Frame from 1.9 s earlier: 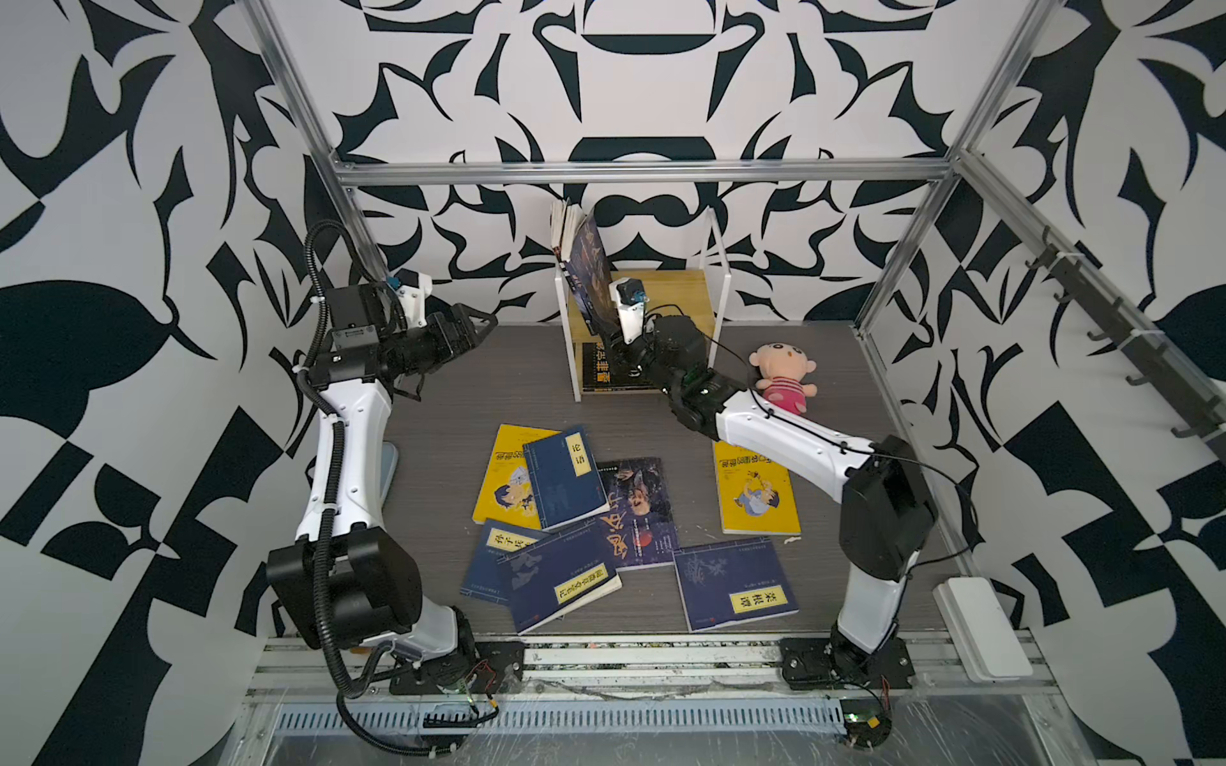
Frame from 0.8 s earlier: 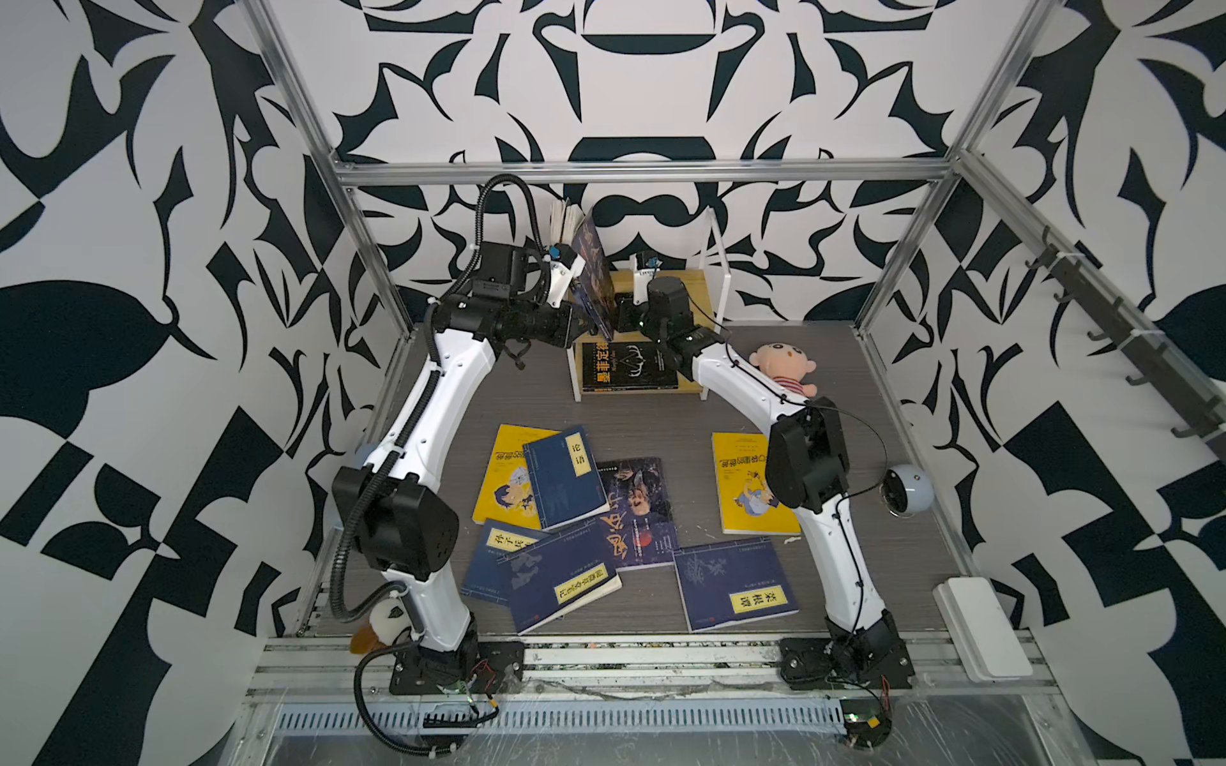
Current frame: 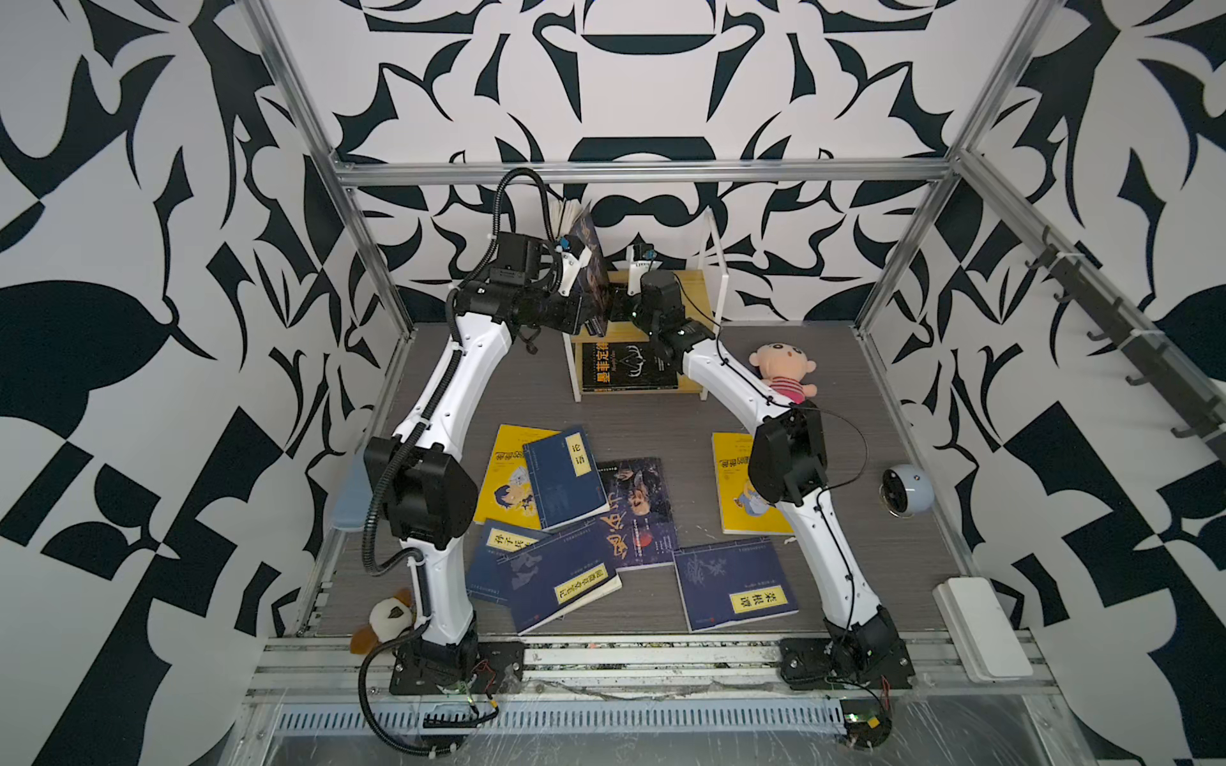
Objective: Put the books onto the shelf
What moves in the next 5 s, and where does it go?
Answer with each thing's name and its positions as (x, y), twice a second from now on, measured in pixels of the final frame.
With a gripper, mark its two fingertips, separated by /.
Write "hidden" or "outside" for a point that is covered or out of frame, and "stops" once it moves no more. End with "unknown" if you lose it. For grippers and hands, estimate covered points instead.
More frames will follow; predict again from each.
yellow cartoon book: (755, 483) (755, 483) (755, 483) (755, 483) (755, 483) (754, 482) (743, 478) (736, 475) stops
robot's left gripper: (592, 310)/(593, 310) (592, 314)/(597, 315) (556, 363)/(580, 364) (522, 433)/(558, 419) (541, 433)/(576, 422) (612, 432)/(649, 436) (649, 446)/(687, 448) (680, 451)/(708, 454) (695, 471)/(703, 473) stops
robot's right gripper: (607, 287)/(607, 286) (614, 290)/(615, 290) (640, 303)/(650, 302) (643, 400)/(668, 393) (745, 444)/(780, 451) (783, 492)/(811, 508) (755, 500)/(776, 516) (765, 492)/(783, 511) (757, 481)/(771, 500) (755, 471)/(765, 488) (752, 475)/(754, 479)

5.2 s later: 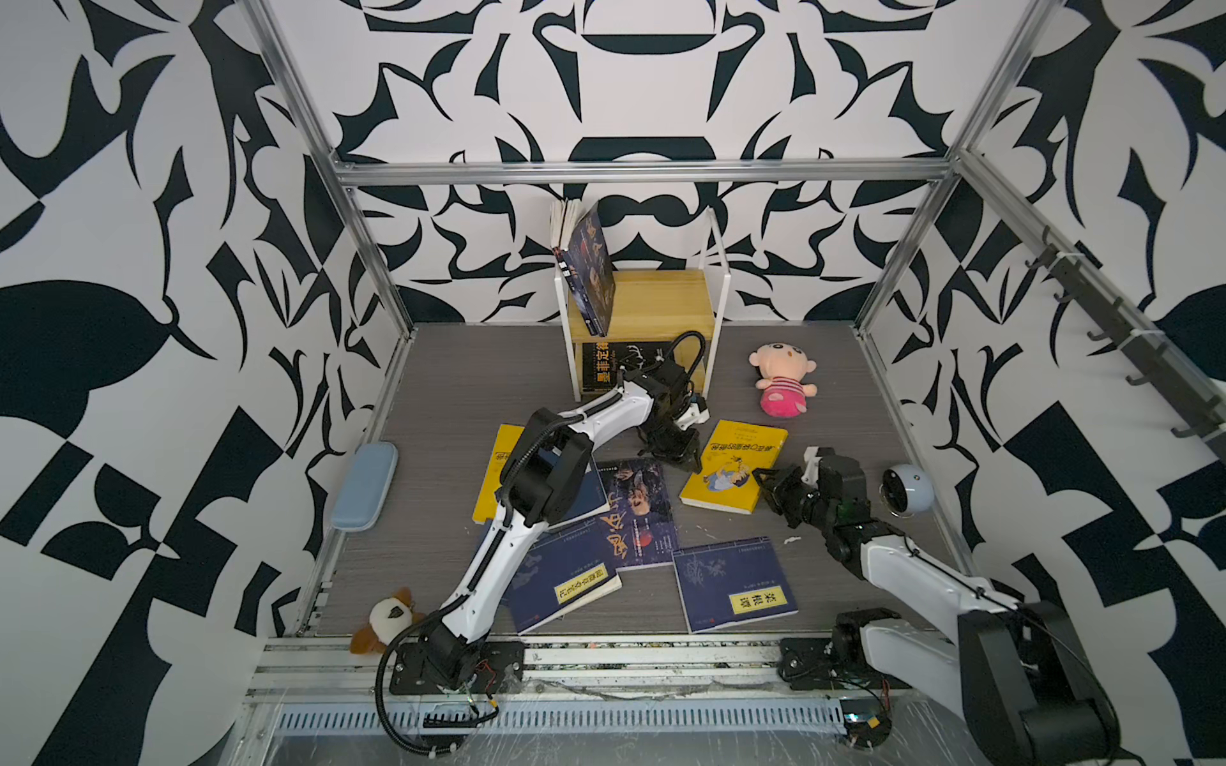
yellow cartoon book: (734, 467) (774, 450) (837, 393) (857, 330) (839, 277) (833, 252) (828, 268) (811, 280) (802, 295) (777, 286) (740, 272)
robot's left gripper: (690, 469)/(701, 472) (694, 411)/(723, 423) (716, 328)/(750, 333) (733, 313)/(755, 287) (749, 321)/(769, 286) (751, 310)/(767, 279) (746, 304)/(762, 272) (751, 295)/(763, 271) (754, 297)/(757, 292) (732, 286)/(734, 282) (696, 283)/(698, 278)
robot's right gripper: (754, 477)/(755, 479) (787, 464)/(788, 466) (853, 408)/(853, 410) (854, 341)/(853, 343) (825, 284)/(824, 285) (832, 287)/(830, 288) (822, 300)/(820, 301) (799, 312)/(798, 313) (803, 327)/(796, 335) (823, 350)/(822, 366) (763, 313)/(808, 300)

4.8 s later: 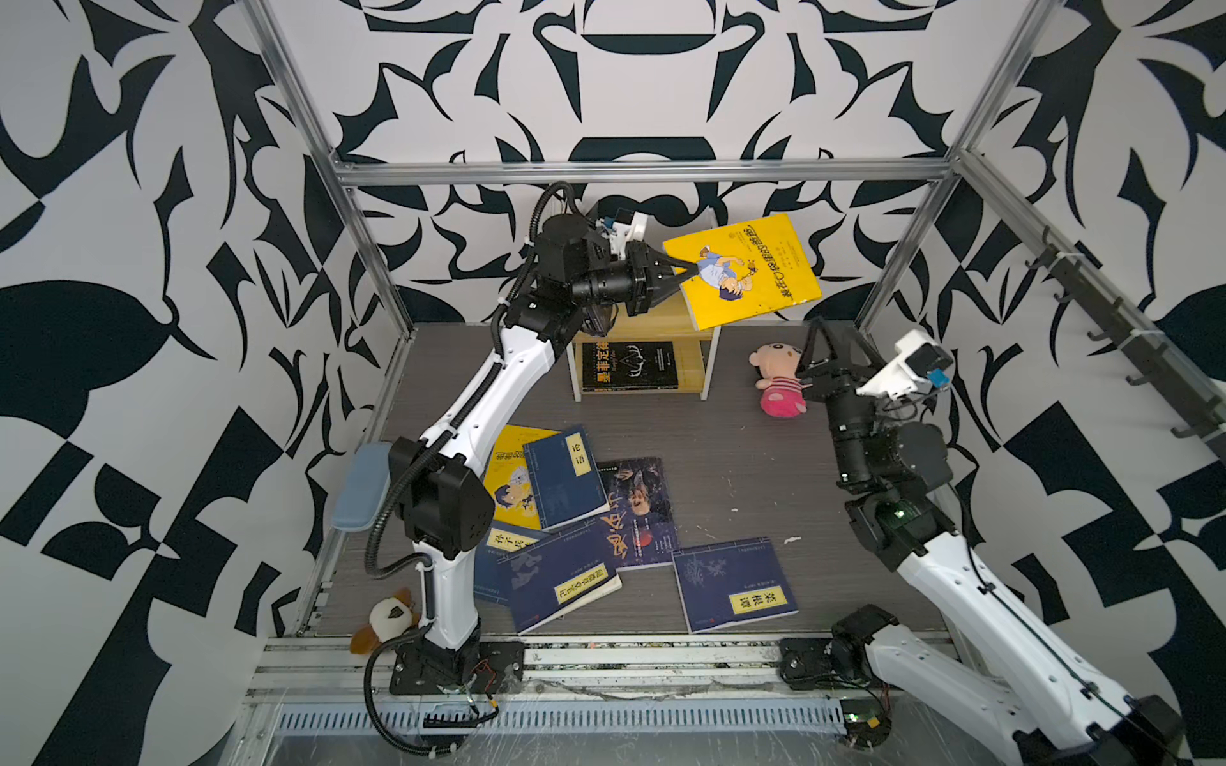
yellow cartoon book: (743, 270) (736, 276) (732, 276) (727, 280) (711, 312) (680, 367) (658, 384) (647, 374) stops
robot's left gripper: (697, 275)/(699, 271) (684, 278)/(686, 274) (680, 278)/(681, 273) (679, 280)/(681, 275) (637, 258)/(643, 240) (470, 209)/(477, 177) (414, 320)/(430, 282) (435, 385)/(449, 345) stops
robot's right gripper: (815, 319)/(844, 328) (727, 330)/(768, 299) (732, 339)/(757, 300) (720, 310)/(727, 292) (731, 310)/(732, 307) (682, 383)/(682, 380) (661, 406)/(661, 403) (643, 370)/(643, 368) (630, 375)/(630, 373) (630, 378)/(630, 373) (636, 404)/(636, 379)

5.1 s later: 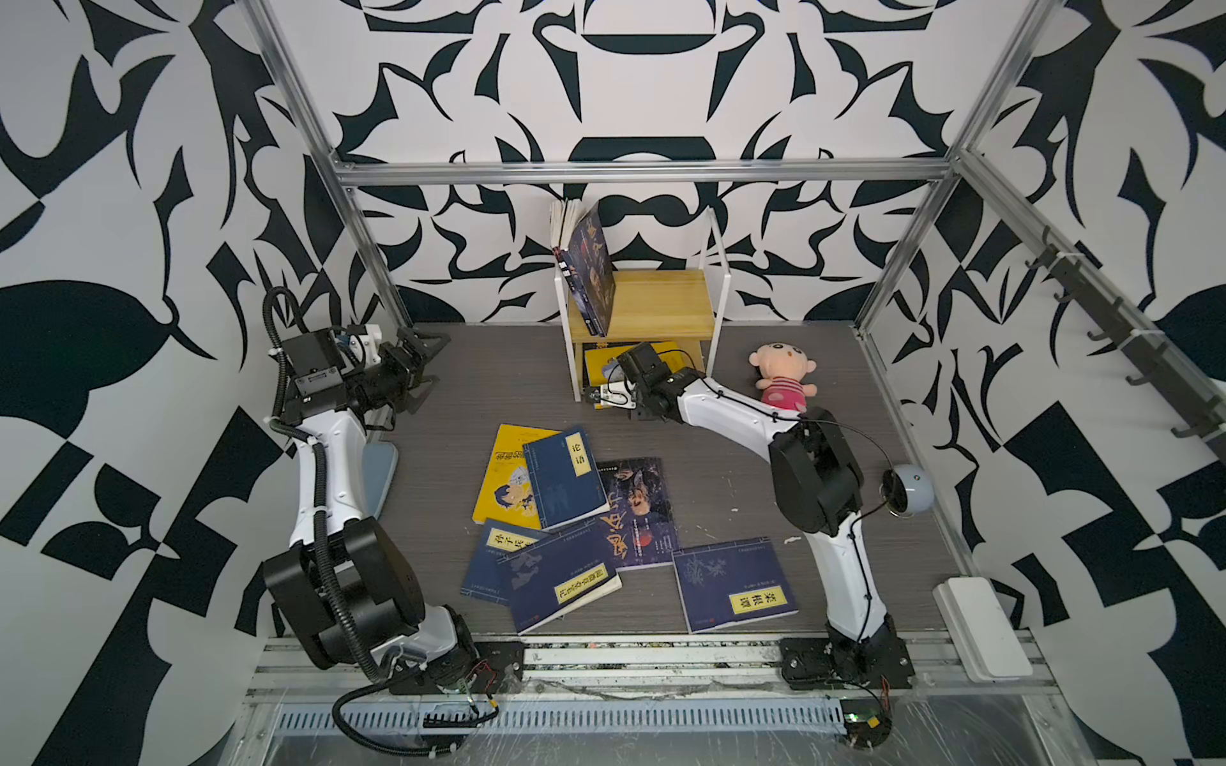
robot's left gripper: (436, 377)/(447, 338) (435, 378)/(447, 339) (435, 378)/(447, 339) (434, 379)/(447, 340) (432, 378)/(446, 339) (432, 378)/(446, 339) (431, 378)/(445, 340) (464, 404)/(486, 369) (511, 464)/(538, 432) (527, 476)/(555, 444) (536, 468)/(559, 438)
robot's right gripper: (639, 403)/(639, 378) (659, 404)/(660, 381) (645, 391)/(646, 380) (639, 385)/(640, 379) (636, 393)/(640, 372) (643, 391)/(646, 377) (637, 387)/(640, 375) (638, 401)/(648, 377) (603, 440)/(621, 430) (594, 468)/(607, 465) (594, 474)/(601, 473)

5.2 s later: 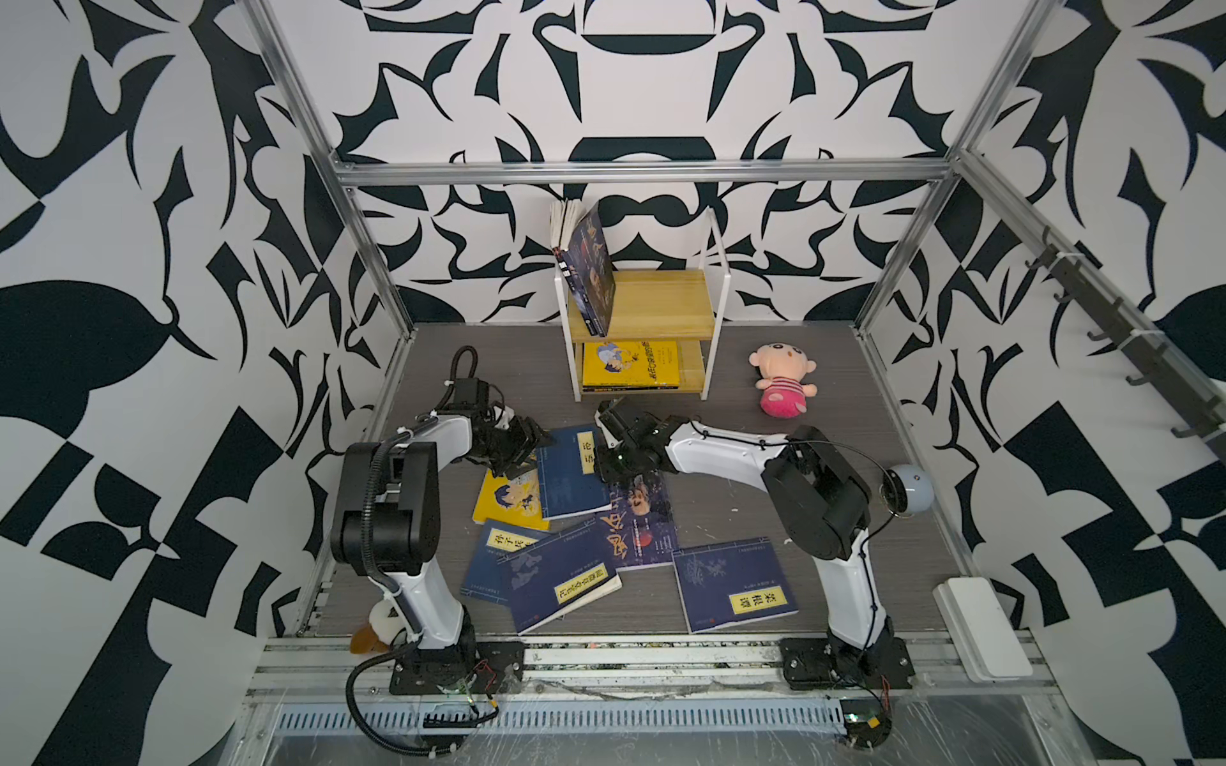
blue book with yellow label: (573, 471) (573, 457) (583, 424) (587, 379) (596, 370) (601, 386) (605, 397) (603, 385) (608, 329) (614, 324) (619, 320)
robot's left gripper: (540, 464)/(558, 442) (562, 449)/(565, 446) (568, 412)/(571, 410) (573, 365)/(575, 365) (579, 340)/(584, 341) (560, 309)/(580, 347) (579, 355)/(584, 386) (584, 358)/(586, 362) (584, 295)/(587, 296) (592, 288)/(595, 286) (591, 301)/(593, 300)
robot's right gripper: (597, 473)/(603, 471) (593, 465)/(601, 464) (614, 422)/(633, 421) (612, 373)/(635, 374) (605, 355)/(605, 355) (616, 382)/(616, 381) (610, 393)/(611, 392) (620, 398)/(633, 371) (612, 399)/(632, 364) (595, 372)/(613, 345) (606, 334)/(607, 333)

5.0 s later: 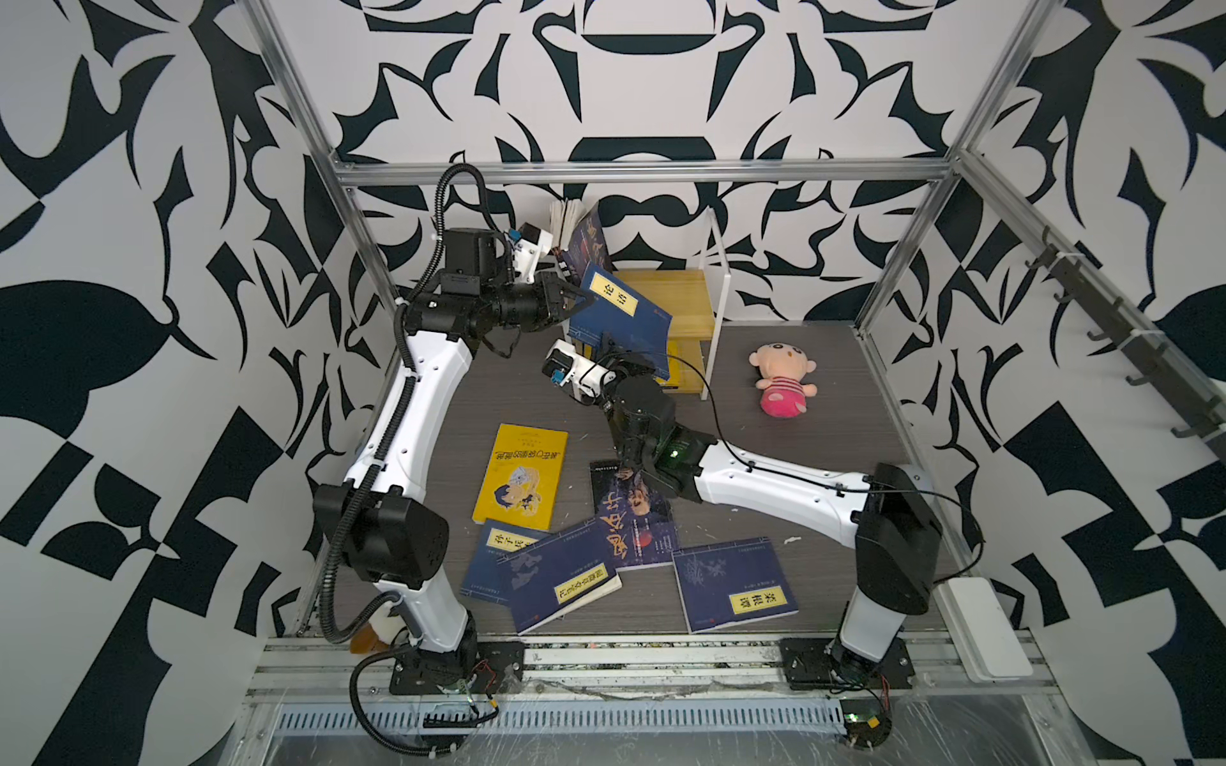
blue book with yellow label: (619, 320) (621, 302) (623, 284) (625, 266) (614, 268) (605, 271) stops
robot's left gripper: (591, 301)/(593, 300) (517, 310)/(549, 294) (478, 368)/(512, 349) (456, 371)/(488, 347) (453, 370)/(484, 345) stops
robot's right gripper: (606, 334)/(607, 333) (647, 307)/(648, 307) (656, 263)/(658, 263) (630, 268)/(632, 268) (615, 275)/(625, 274) (605, 287)/(609, 287) (587, 294)/(600, 291) (587, 323)/(602, 315) (612, 331)/(637, 314) (596, 331)/(609, 316) (596, 330)/(608, 317)

